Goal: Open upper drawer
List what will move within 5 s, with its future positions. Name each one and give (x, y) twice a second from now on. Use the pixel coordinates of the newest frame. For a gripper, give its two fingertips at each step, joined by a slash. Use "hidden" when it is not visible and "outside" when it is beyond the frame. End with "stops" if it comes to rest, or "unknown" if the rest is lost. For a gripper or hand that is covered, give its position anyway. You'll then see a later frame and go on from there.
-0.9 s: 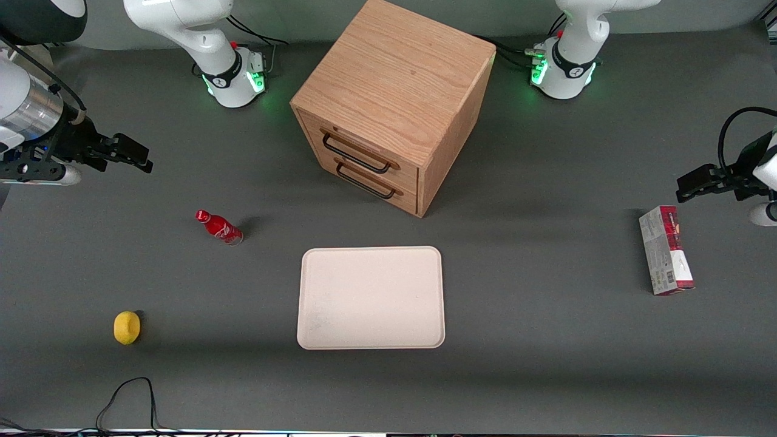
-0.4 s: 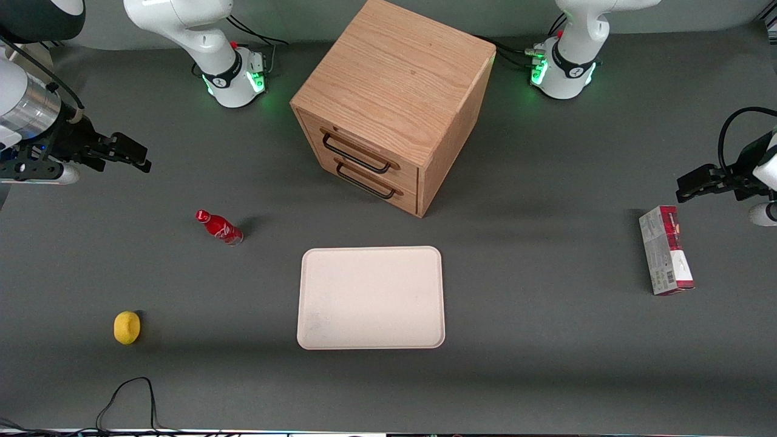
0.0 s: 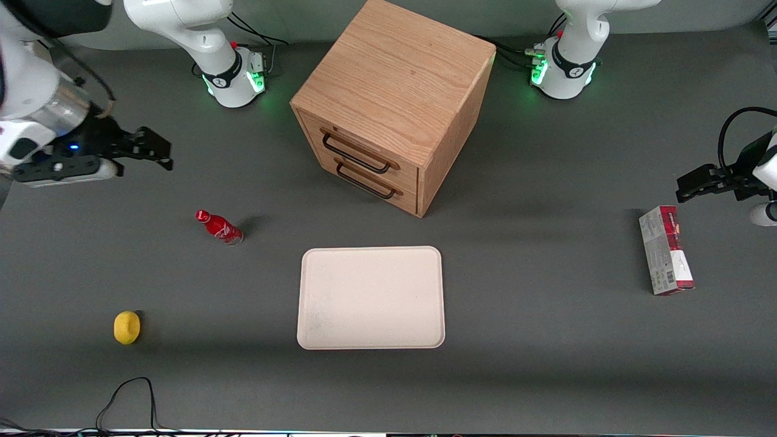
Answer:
wooden upper drawer with black handle: (387, 108) (387, 108) (387, 108) (387, 108) (387, 108) (387, 108) (387, 108) (385, 112) (372, 132) (358, 155) (343, 177)
gripper: (123, 172)/(169, 167) (206, 166)/(250, 145) (276, 150)/(301, 112) (304, 156)/(319, 115) (321, 185)/(334, 146) (330, 188)/(343, 151) (340, 193)/(353, 157) (340, 196)/(353, 160) (330, 224)/(344, 189) (304, 248)/(322, 214) (276, 268)/(299, 235)

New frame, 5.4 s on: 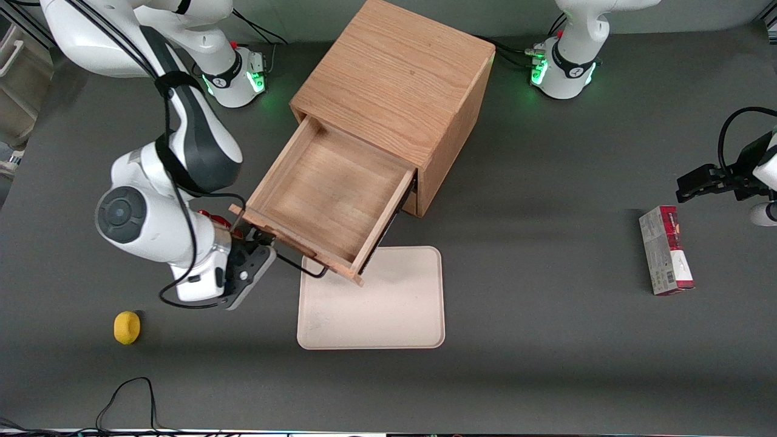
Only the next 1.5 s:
gripper: (247, 285)/(273, 251) (205, 278)/(237, 244) (106, 219)/(151, 205) (87, 168)/(130, 165)

